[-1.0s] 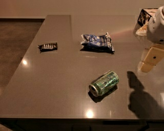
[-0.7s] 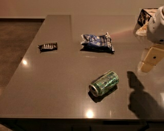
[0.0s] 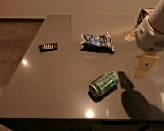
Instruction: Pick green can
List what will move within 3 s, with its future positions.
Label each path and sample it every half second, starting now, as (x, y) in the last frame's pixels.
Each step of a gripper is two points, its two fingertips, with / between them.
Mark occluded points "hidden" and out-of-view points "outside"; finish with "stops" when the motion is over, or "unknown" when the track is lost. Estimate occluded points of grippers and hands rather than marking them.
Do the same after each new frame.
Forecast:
green soda can: (104, 83) (104, 83) (104, 83) (104, 84) (104, 86) (105, 81) (109, 71)
robot gripper: (126, 39)/(137, 79) (113, 50)/(132, 90) (103, 62)/(128, 99) (98, 70)/(122, 101) (99, 79)/(112, 95) (101, 73)/(112, 90) (104, 63)/(115, 80)

